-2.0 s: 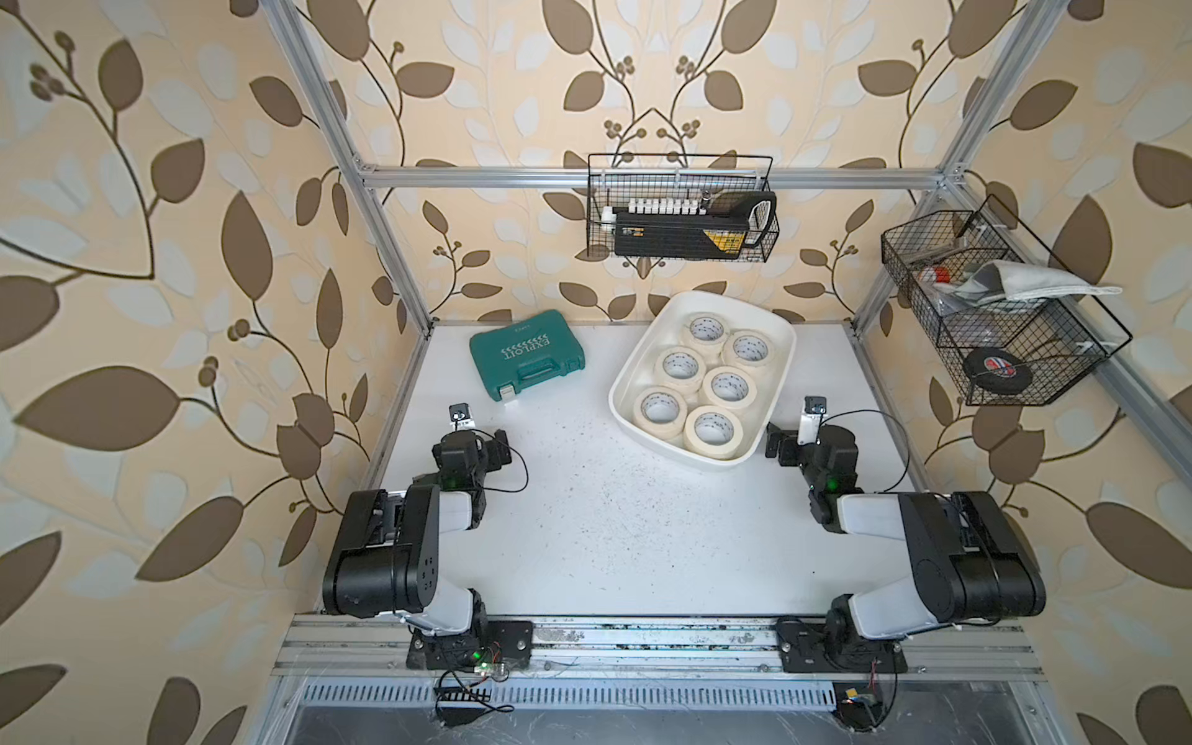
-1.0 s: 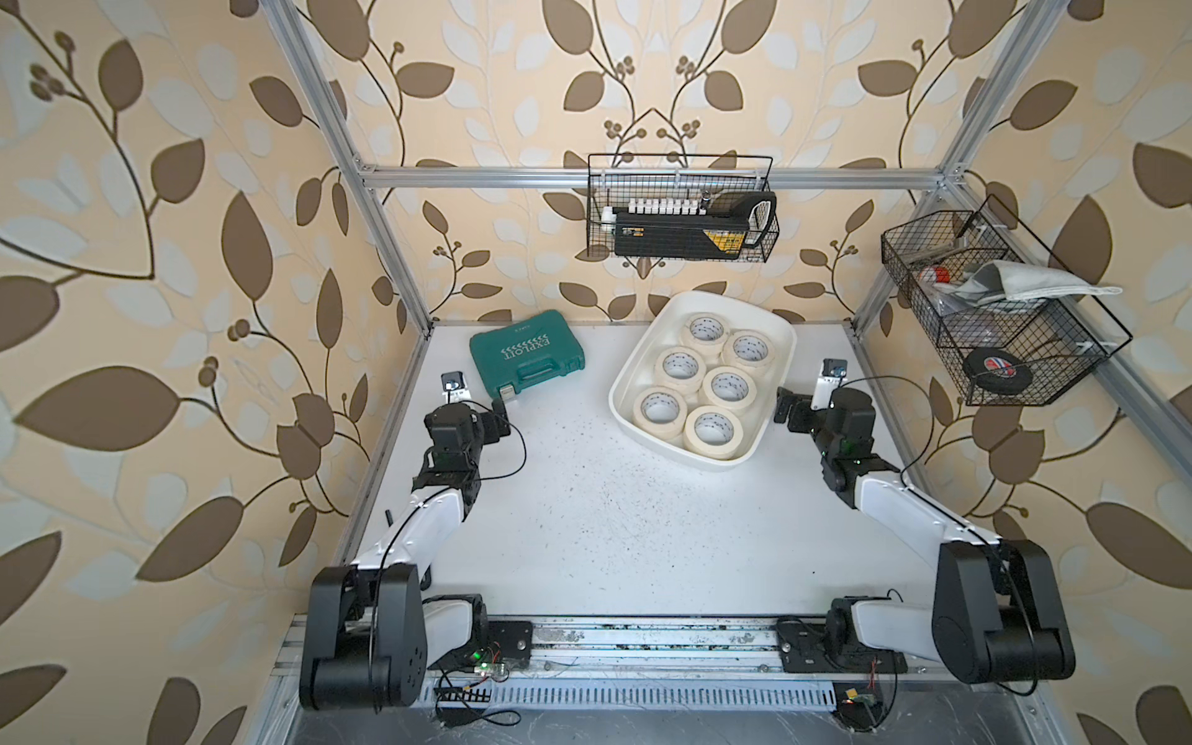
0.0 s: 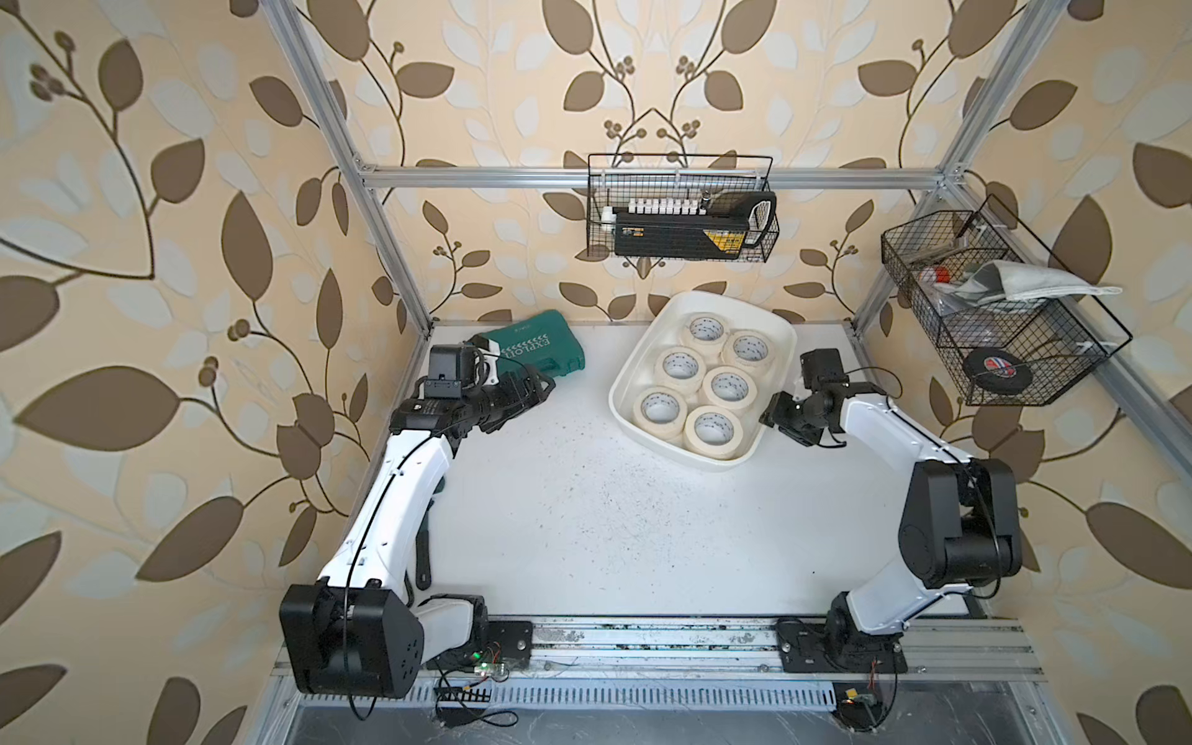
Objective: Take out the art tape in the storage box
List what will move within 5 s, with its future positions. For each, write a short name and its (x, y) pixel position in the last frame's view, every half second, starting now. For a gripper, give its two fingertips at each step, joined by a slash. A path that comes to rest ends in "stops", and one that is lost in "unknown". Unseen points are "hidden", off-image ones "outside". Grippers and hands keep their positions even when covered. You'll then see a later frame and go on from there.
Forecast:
white storage box: (704, 378) (697, 380) (691, 382) (661, 402) stops
cream tape roll: (749, 350) (742, 350) (736, 350) (685, 359) stops
cream tape roll: (704, 332) (697, 332) (691, 333) (637, 356) stops
cream tape roll: (728, 389) (724, 389) (719, 389) (687, 404) stops
left gripper: (551, 378)/(544, 397) (552, 382)/(544, 400) (553, 386)/(544, 402) (577, 387)/(568, 400) (587, 397)/(577, 404) (588, 394)/(579, 400) (590, 392)/(580, 397) (592, 387)/(582, 393) (586, 382)/(576, 391) (577, 374)/(570, 385) (574, 372)/(569, 385)
right gripper: (769, 406)/(760, 421) (760, 409)/(759, 421) (751, 412)/(758, 421) (732, 419)/(741, 427) (730, 417)/(739, 425) (705, 363)/(709, 379) (686, 346)/(690, 365) (684, 351)/(693, 365) (693, 356)/(703, 367) stops

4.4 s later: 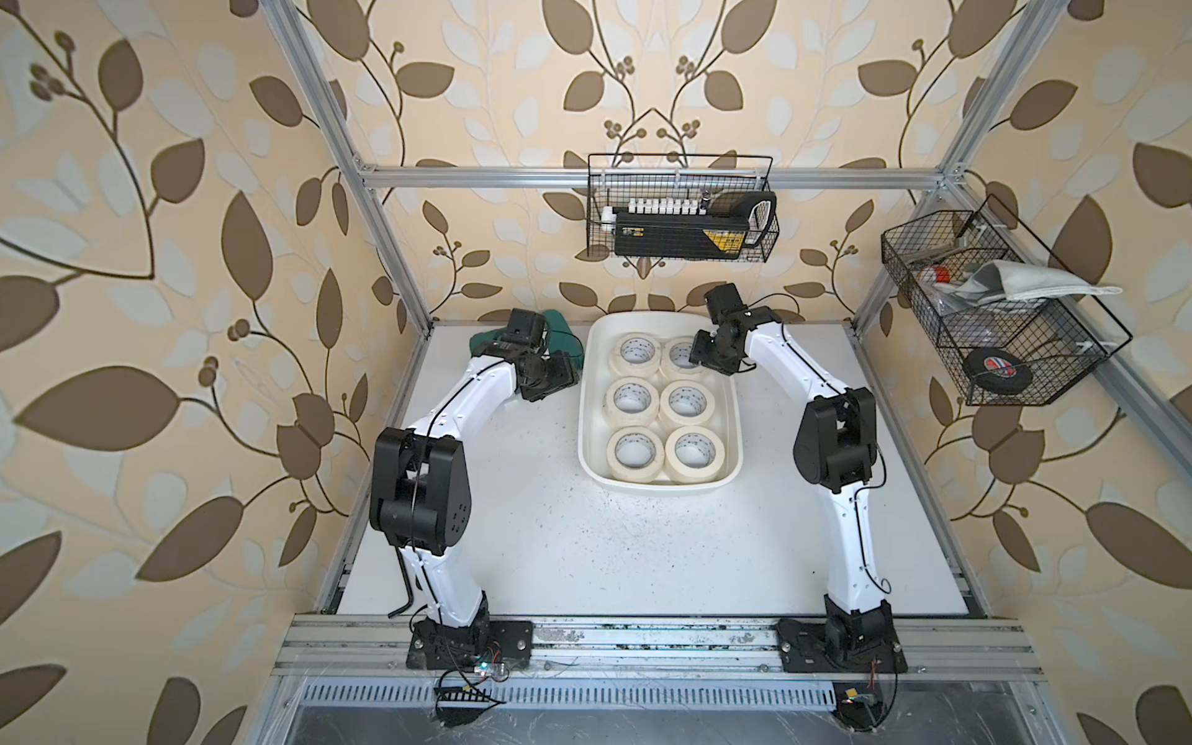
cream tape roll: (687, 356) (689, 355) (690, 354) (695, 345) (685, 380) (659, 417) (651, 422) (649, 423) (636, 401) (566, 392) (543, 401)
left gripper: (577, 374)/(570, 386) (575, 372)/(569, 385) (572, 370)/(569, 384) (568, 361)/(568, 380) (618, 361)/(618, 387) (656, 386)/(650, 413) (649, 401)/(640, 422) (645, 417)/(634, 429) (628, 399)/(617, 407) (558, 390)/(547, 399) (537, 401)/(525, 410)
right gripper: (693, 358)/(704, 367) (696, 357)/(707, 366) (700, 356)/(710, 365) (706, 346)/(715, 358) (704, 380)/(710, 391) (676, 413)/(683, 425) (669, 420)/(677, 432) (667, 418)/(675, 432) (674, 395)/(678, 420) (683, 386)/(688, 415) (691, 387)/(696, 416)

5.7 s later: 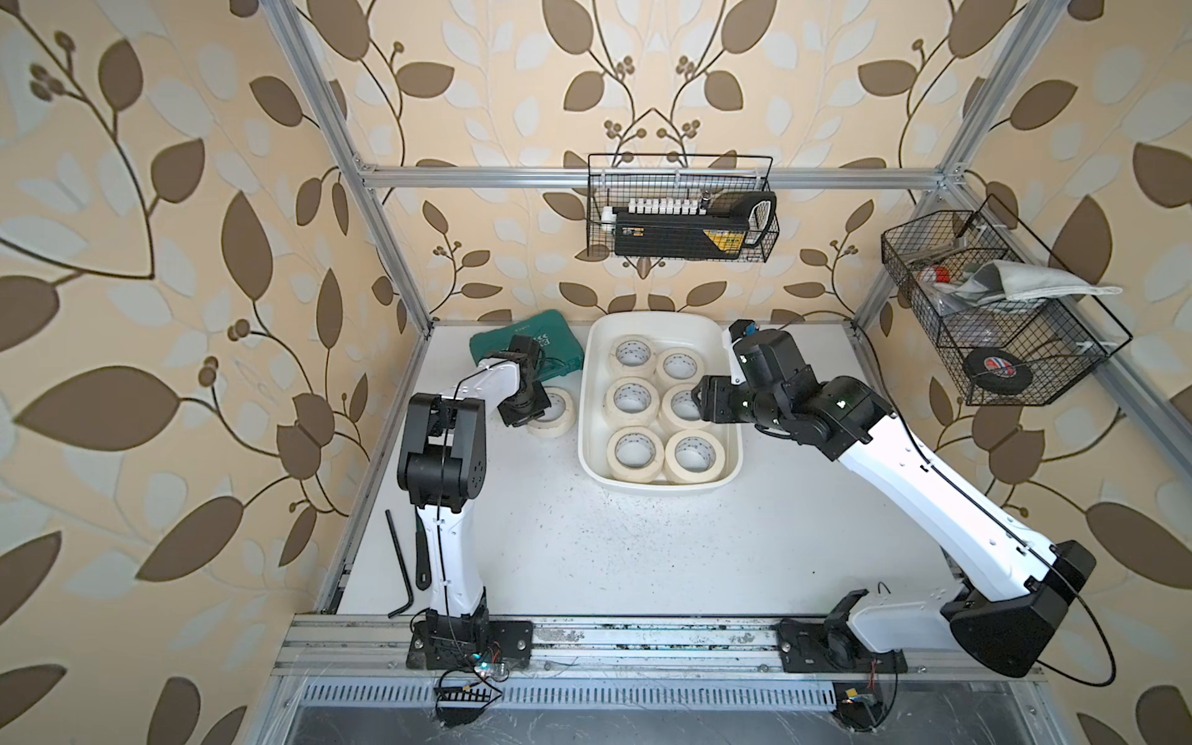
cream tape roll: (633, 356) (633, 356) (633, 356) (633, 356) (633, 356) (633, 356) (633, 356) (633, 354) (638, 350) (648, 342) (669, 338)
left gripper: (544, 410)/(531, 421) (552, 408)/(528, 424) (557, 397)/(530, 412) (548, 389)/(539, 406) (538, 394)/(542, 414) (534, 404)/(540, 427) (534, 404)/(540, 427) (535, 404)/(540, 427) (536, 404)/(542, 426) (537, 399)/(542, 422) (548, 381)/(551, 403)
right gripper: (697, 387)/(702, 419) (697, 391)/(702, 421) (690, 394)/(693, 421) (670, 385)/(670, 408) (652, 368)/(650, 388) (640, 352)/(639, 371) (637, 352)/(643, 370) (643, 354)/(652, 365) (645, 350)/(654, 361) (659, 344)/(666, 355) (682, 340)/(690, 351)

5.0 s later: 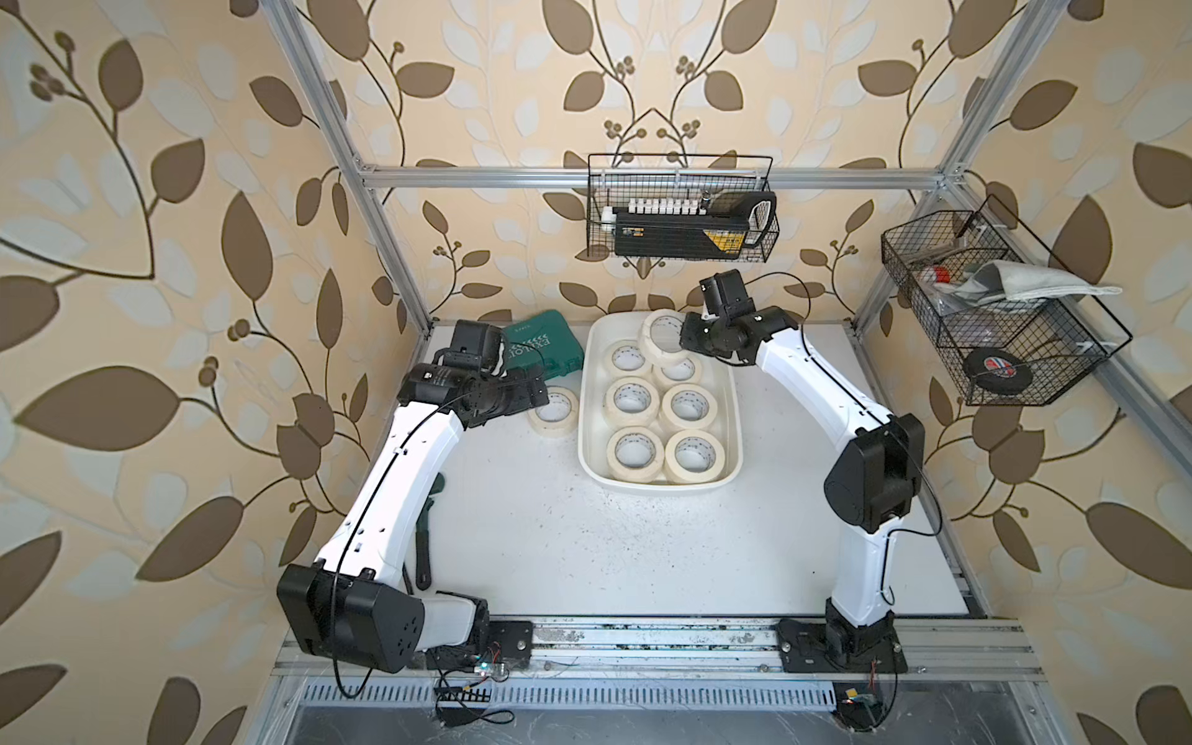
cream tape roll: (669, 335) (677, 382) (686, 418) (687, 434) (684, 441) (672, 436) (608, 418) (510, 409) (485, 431) stops
left gripper: (544, 382)/(548, 404) (606, 363)/(605, 389) (658, 383)/(652, 411) (677, 409)/(667, 431) (675, 429)/(664, 441) (662, 430)/(651, 439) (598, 419)/(587, 427) (503, 411)/(492, 422) (481, 429)/(470, 442) (487, 435)/(475, 448) (492, 426)/(478, 441)
right gripper: (682, 337)/(689, 348) (692, 384)/(698, 395) (698, 417)/(705, 428) (699, 432)/(707, 444) (697, 438)/(705, 451) (701, 425)/(705, 449) (706, 415)/(710, 444) stops

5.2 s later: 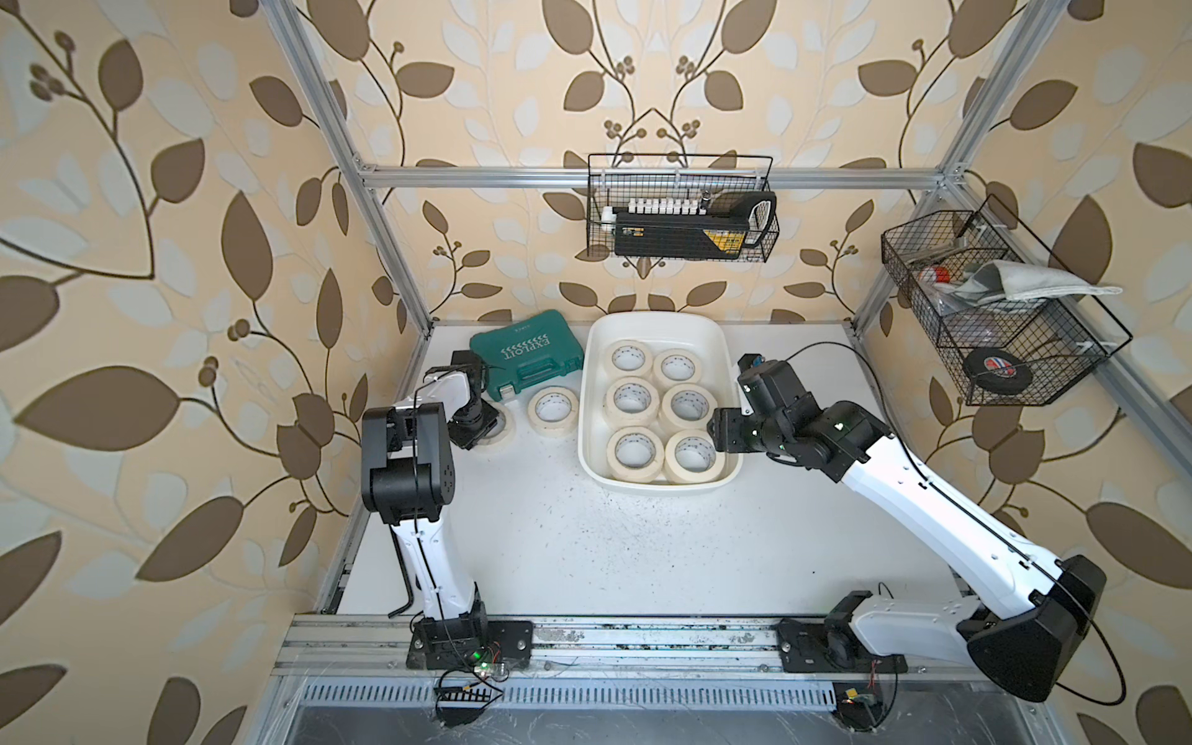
left gripper: (494, 423)/(479, 438) (501, 413)/(475, 438) (508, 402)/(479, 426) (522, 389)/(498, 410) (545, 395)/(526, 412) (555, 397)/(536, 412) (560, 397)/(540, 412) (569, 397)/(551, 412) (582, 393)/(565, 408) (620, 378)/(612, 402) (656, 383)/(649, 410)
right gripper: (710, 421)/(715, 451) (711, 418)/(717, 448) (718, 410)/(722, 437) (712, 383)/(716, 409) (695, 377)/(700, 399) (688, 380)/(694, 400) (687, 385)/(696, 402) (696, 392)/(705, 401) (702, 391)/(711, 399) (701, 399)/(710, 407) (697, 408)/(707, 418)

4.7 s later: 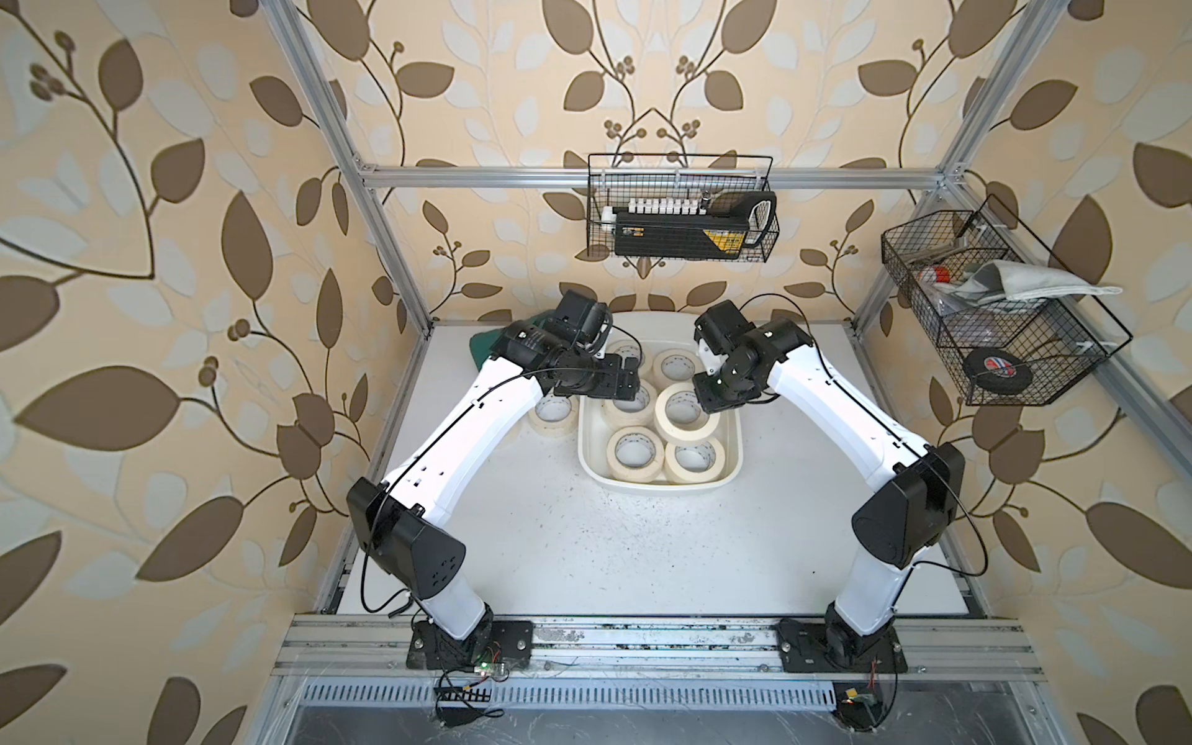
cream tape roll: (687, 412) (682, 421) (682, 423) (680, 427) (678, 427) (652, 413) (573, 428) (545, 451) (544, 461) (550, 466) (552, 467)
left gripper: (639, 371)/(635, 399) (670, 393)/(661, 421) (672, 408)/(658, 427) (669, 419)/(658, 428) (667, 417)/(656, 427) (641, 410)/(629, 419) (563, 431)/(551, 440) (537, 453)/(524, 464) (539, 460)/(525, 472) (551, 461)/(531, 477) (559, 460)/(528, 481)
right gripper: (700, 402)/(710, 412) (695, 413)/(704, 423) (695, 415)/(704, 425) (691, 410)/(700, 427) (693, 391)/(700, 417) (728, 386)/(734, 413) (728, 390)/(734, 418) (723, 394)/(731, 422) (721, 398)/(728, 426) stops

